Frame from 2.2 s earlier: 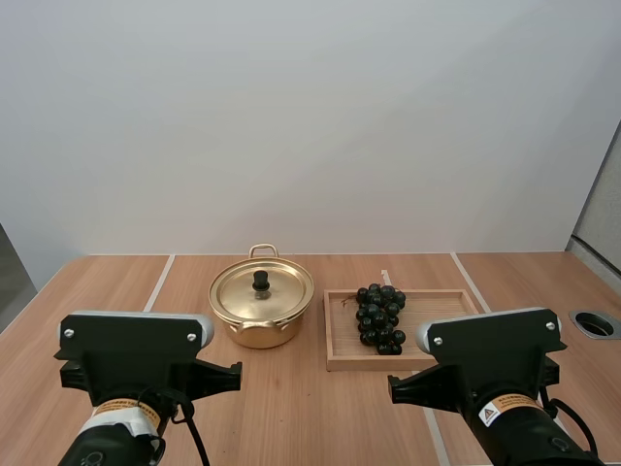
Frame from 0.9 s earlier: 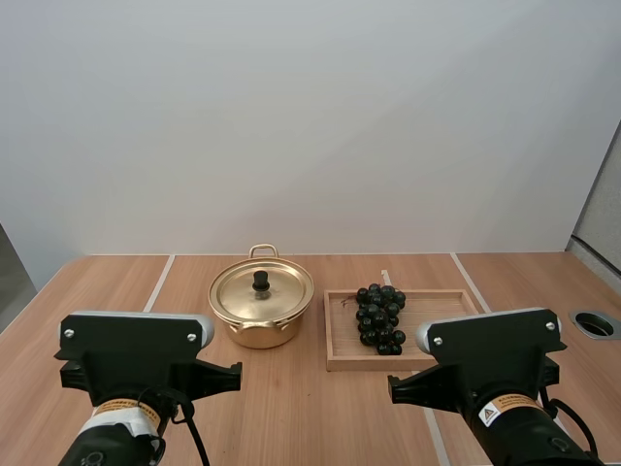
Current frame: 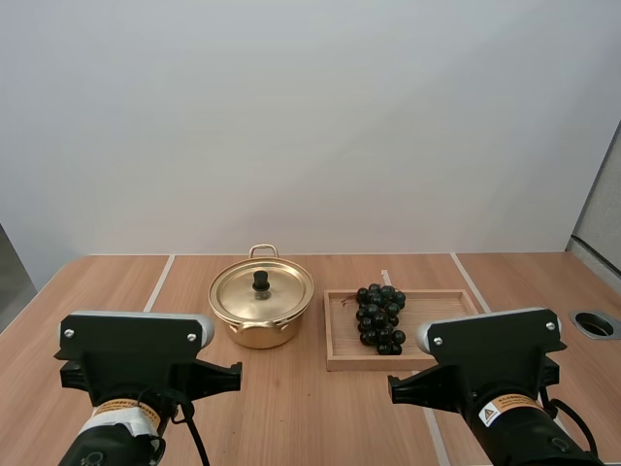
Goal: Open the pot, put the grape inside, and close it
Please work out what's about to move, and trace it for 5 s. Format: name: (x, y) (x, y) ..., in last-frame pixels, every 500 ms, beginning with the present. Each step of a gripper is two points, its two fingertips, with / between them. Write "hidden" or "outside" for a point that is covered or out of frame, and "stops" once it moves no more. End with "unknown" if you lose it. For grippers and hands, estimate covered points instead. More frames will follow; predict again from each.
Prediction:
robot's left gripper: (180, 330)/(180, 330) (180, 330)/(180, 330) (180, 330)/(180, 330) (180, 330)/(180, 330) (164, 252)/(164, 252) (139, 156)/(139, 156) (141, 139)/(141, 139) (136, 115)/(136, 115) (177, 140)/(202, 156) (239, 211)/(276, 237) (250, 247)/(284, 265)
robot's right gripper: (444, 341)/(444, 341) (444, 341)/(444, 341) (444, 341)/(444, 341) (443, 341)/(443, 341) (458, 271)/(458, 271) (458, 163)/(458, 163) (440, 153)/(440, 153) (440, 151)/(441, 151) (413, 158)/(461, 143) (396, 202)/(442, 188) (395, 202)/(441, 188)

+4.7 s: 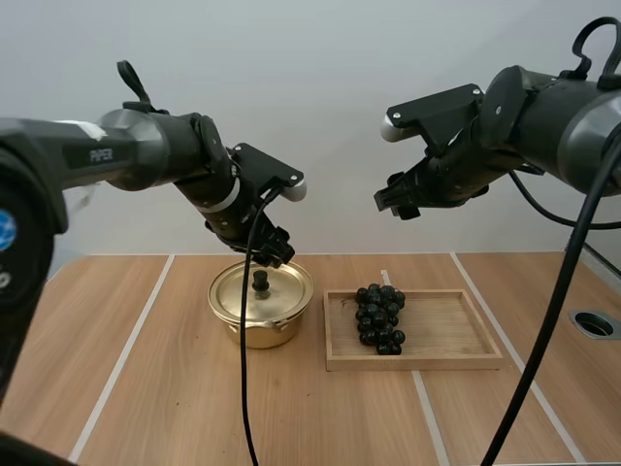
gold pot lid with black knob: (261, 289) (261, 289) (261, 289) (261, 287) (261, 257) (254, 183) (243, 135) (240, 125) stops
bunch of dark grapes: (380, 318) (380, 318) (380, 318) (380, 318) (380, 318) (380, 318) (380, 318) (378, 319) (376, 320) (372, 318) (361, 310)
robot's left gripper: (245, 236)/(280, 258) (251, 252)/(286, 268) (246, 267)/(281, 282) (255, 276)/(271, 283) (255, 247)/(269, 253) (245, 164)/(261, 172) (230, 116)/(249, 126) (226, 106)/(246, 116) stops
robot's right gripper: (395, 204)/(441, 190) (395, 202)/(442, 187) (395, 202)/(442, 187) (395, 202)/(442, 187) (393, 208)/(439, 196) (377, 252)/(419, 246) (369, 276)/(407, 273) (356, 299)/(393, 295) (359, 306)/(389, 302) (356, 304)/(383, 301) (351, 278)/(363, 278)

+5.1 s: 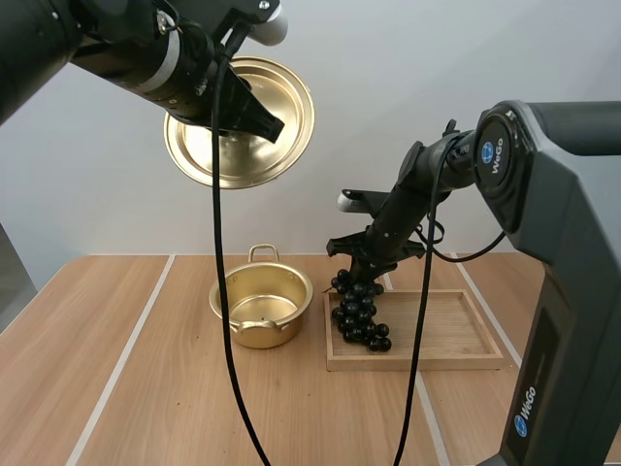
gold pot lid with black knob: (239, 122) (235, 111) (225, 80) (210, 35) (194, 12) (177, 3) (170, 4) (163, 4) (164, 4) (165, 5) (164, 9)
bunch of dark grapes: (358, 309) (359, 288) (361, 264) (350, 220) (314, 209) (265, 226) (267, 248) (271, 272) (268, 284) (256, 290) (248, 298)
robot's left gripper: (226, 106)/(246, 116) (225, 104)/(246, 115) (206, 50)/(230, 63) (195, 20)/(222, 35) outside outside outside outside outside outside outside
robot's right gripper: (351, 277)/(362, 277) (354, 257)/(364, 257) (359, 229)/(368, 229) (351, 182)/(360, 181) (316, 159)/(325, 160) (265, 189)/(274, 189) (266, 212)/(274, 212) (270, 236)/(278, 235) (274, 257)/(281, 256) (238, 262)/(247, 260) (248, 281)/(256, 278)

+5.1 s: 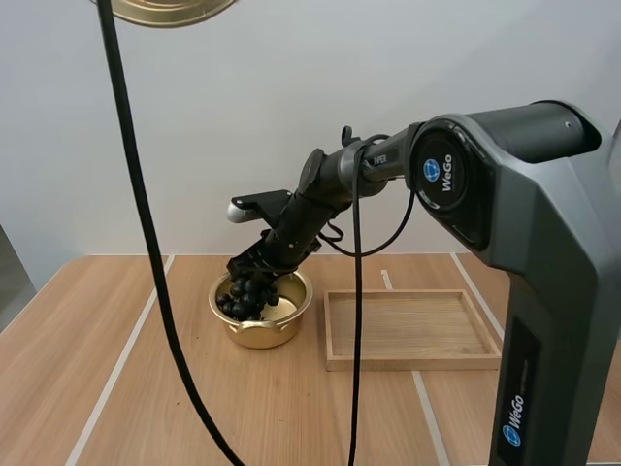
gold pot lid with black knob: (164, 10) (162, 11) (162, 12) (162, 12) (162, 12) (162, 12) (162, 12) (164, 14) (177, 36) (215, 97) (236, 172)
bunch of dark grapes: (246, 299) (257, 296) (261, 295) (260, 300) stops
robot's left gripper: outside outside outside outside outside outside outside outside outside (199, 69)/(223, 80) (225, 157)/(243, 164)
robot's right gripper: (251, 284)/(258, 281) (271, 277)/(278, 274) (274, 278)/(281, 276) (274, 289)/(281, 287) (272, 289)/(281, 287) (261, 290)/(288, 282) (255, 262)/(283, 254) (266, 228)/(296, 221) (347, 155)/(381, 152) (399, 126)/(435, 123) (428, 110)/(431, 110)

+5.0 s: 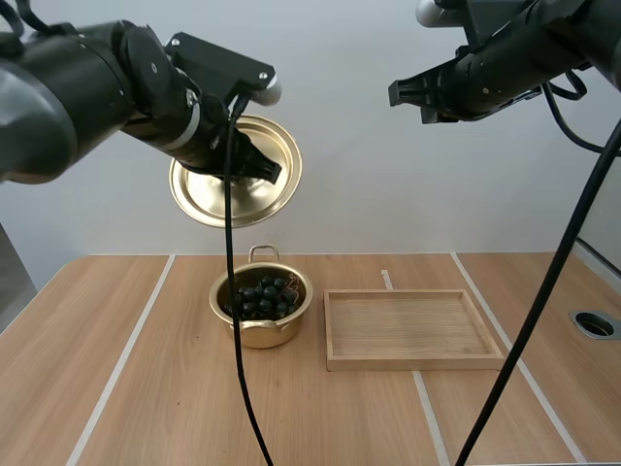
gold pot lid with black knob: (236, 172) (246, 222) (252, 258) (257, 268) (260, 280) (260, 288) stops
robot's left gripper: (225, 157)/(243, 164) (239, 209)/(254, 215) (246, 245)/(260, 251) (251, 257)/(265, 263) (254, 270)/(268, 275) (254, 274)/(268, 279) (254, 277)/(267, 282) (254, 276)/(267, 281) (242, 267)/(276, 281) (244, 243)/(279, 257) (233, 180)/(271, 195)

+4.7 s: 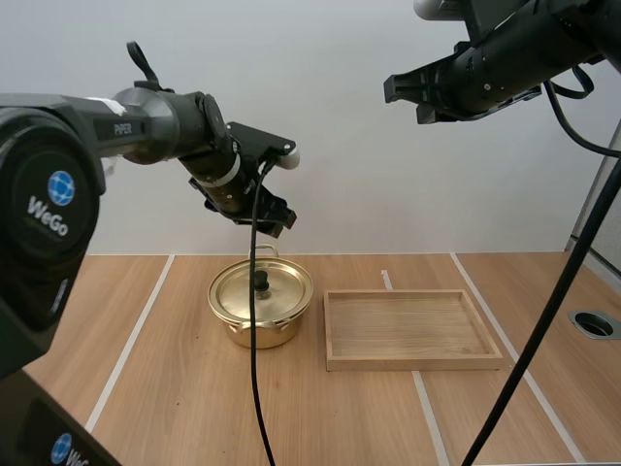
robot's left gripper: (242, 212)/(278, 226) (232, 161)/(261, 173) (217, 111)/(217, 111) (188, 59)/(188, 59) (114, 31)/(114, 31) (99, 167)/(99, 167) (153, 258)/(153, 258) (172, 297)/(172, 297) (182, 326)/(182, 326) (188, 333)/(188, 333) (188, 331)/(188, 331)
robot's right gripper: (425, 110)/(425, 110) (424, 112)/(424, 112) (422, 116)/(422, 116) (395, 107)/(396, 107) (398, 117)/(398, 117) (402, 197)/(402, 197) (427, 260)/(427, 260) (430, 314)/(430, 314) (433, 344)/(433, 344) (437, 348)/(437, 348) (439, 345)/(439, 345)

